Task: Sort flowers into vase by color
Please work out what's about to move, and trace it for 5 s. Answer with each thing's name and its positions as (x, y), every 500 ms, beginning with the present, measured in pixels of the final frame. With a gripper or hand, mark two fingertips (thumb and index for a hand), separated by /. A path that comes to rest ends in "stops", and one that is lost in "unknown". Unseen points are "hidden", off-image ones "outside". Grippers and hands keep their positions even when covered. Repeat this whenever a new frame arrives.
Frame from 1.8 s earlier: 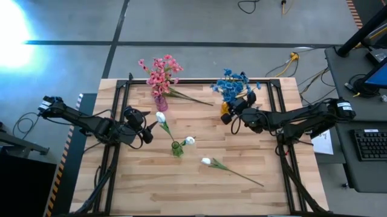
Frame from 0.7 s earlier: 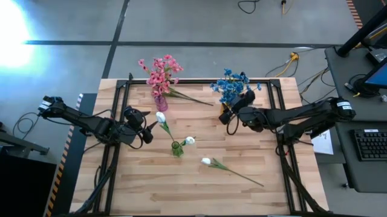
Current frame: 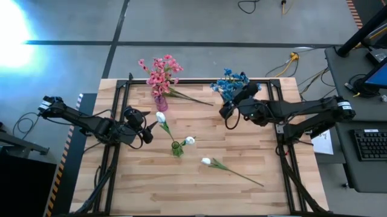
robot's left gripper: (151, 112)/(157, 121) (151, 112)/(157, 121) (151, 112)/(157, 121) (151, 113)/(157, 122) (152, 114)/(158, 123) (149, 111)/(154, 121) (148, 125)/(152, 134) (145, 132)/(149, 140) (147, 133)/(152, 142) (148, 131)/(154, 139) (148, 131)/(154, 139)
robot's right gripper: (221, 94)/(231, 85) (222, 85)/(233, 76) (219, 135)/(216, 121) (223, 161)/(224, 151) (222, 171)/(223, 162) (213, 163)/(214, 154) (215, 168)/(217, 159) (219, 166)/(222, 158) (218, 167)/(220, 159) (221, 164)/(221, 162) (218, 164)/(218, 163)

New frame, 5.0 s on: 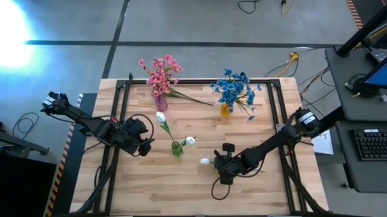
white tulip: (226, 165) (217, 163) (209, 165) (199, 172) (184, 168) (173, 154) (168, 144) (167, 138) stops
robot's left gripper: (148, 131)/(154, 139) (149, 132)/(154, 140) (149, 138)/(154, 147) (150, 147)/(152, 158) stops
robot's right gripper: (218, 164)/(218, 163) (209, 161)/(209, 161) (201, 166)/(201, 165) (195, 169)/(195, 169) (174, 168)/(175, 167) (165, 150)/(165, 150) (162, 138)/(162, 138) (161, 134)/(161, 134) stops

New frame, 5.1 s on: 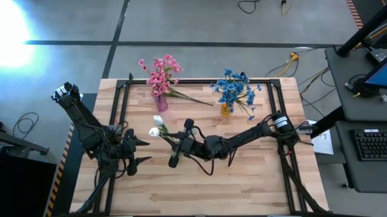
robot's left gripper: (150, 145)/(151, 157) (150, 144)/(151, 156) (150, 144)/(151, 156) (150, 144)/(152, 156) (150, 144)/(151, 156) (150, 143)/(152, 155) (150, 143)/(152, 155) (150, 139)/(153, 151) (150, 136)/(153, 148) (150, 130)/(154, 141) (150, 130)/(154, 141)
robot's right gripper: (160, 133)/(160, 133) (159, 138)/(162, 131) (160, 146)/(165, 136) (165, 172)/(168, 162) (169, 176)/(171, 169) (171, 169)/(173, 163) (189, 157)/(194, 149) (210, 152)/(216, 144) (213, 142)/(218, 134) (204, 131)/(210, 124) (198, 127)/(203, 122)

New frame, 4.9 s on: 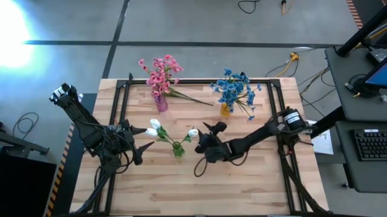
robot's left gripper: (150, 130)/(154, 141) (150, 130)/(154, 142) (150, 130)/(154, 141) (150, 130)/(154, 141) (149, 129)/(154, 140) (149, 129)/(154, 140) (150, 134)/(152, 147) (148, 120)/(151, 136) (160, 93)/(159, 110) (174, 77)/(173, 92) (145, 40)/(152, 54)
robot's right gripper: (198, 128)/(203, 122) (198, 125)/(202, 120) (199, 120)/(202, 115) (200, 114)/(203, 109) (200, 112)/(203, 107) (199, 112)/(200, 107) (204, 116)/(205, 112) (202, 122)/(205, 117) (203, 129)/(205, 123) stops

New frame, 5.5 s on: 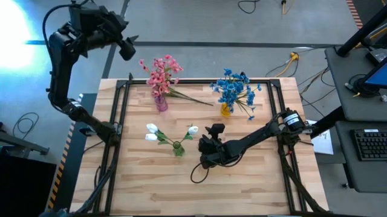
human hand: outside outside outside outside outside outside outside (243, 214)/(241, 206) (244, 212)/(244, 200) (250, 201)/(251, 188) (247, 201)/(248, 187)
robot's left gripper: (129, 25)/(137, 37) (131, 30)/(139, 41) (126, 37)/(134, 47) (134, 47)/(139, 56) (137, 71)/(140, 81) (136, 77)/(139, 86) (137, 77)/(140, 86) (137, 76)/(140, 85) (137, 77)/(140, 86) (137, 79)/(140, 88) (132, 79)/(136, 89)
robot's right gripper: (203, 134)/(206, 127) (212, 135)/(213, 128) (207, 120)/(211, 111) (207, 73)/(211, 64) (207, 52)/(213, 44) (196, 60)/(199, 52) (204, 51)/(208, 44) (207, 50)/(210, 43) (206, 49)/(207, 43) (210, 51)/(212, 48) (213, 52)/(215, 52)

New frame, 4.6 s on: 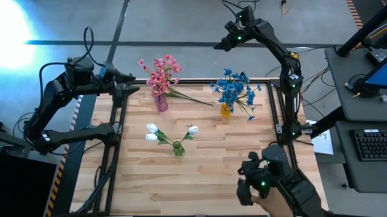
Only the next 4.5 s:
human hand: (251, 198)/(253, 185) (246, 201)/(247, 188) (241, 204)/(242, 191) (237, 206)/(236, 193) (236, 207)/(232, 195) (236, 208)/(230, 196) (229, 205)/(225, 193) (221, 206)/(219, 194) (212, 212)/(210, 201) (208, 215)/(207, 207)
robot's right gripper: (213, 49)/(216, 47) (210, 53)/(212, 53) (205, 62)/(207, 60) (204, 67)/(205, 65) (200, 68)/(199, 67) (202, 71)/(199, 69) (197, 72)/(195, 69) (192, 73)/(191, 71) (187, 87)/(185, 84) (186, 90)/(186, 84)

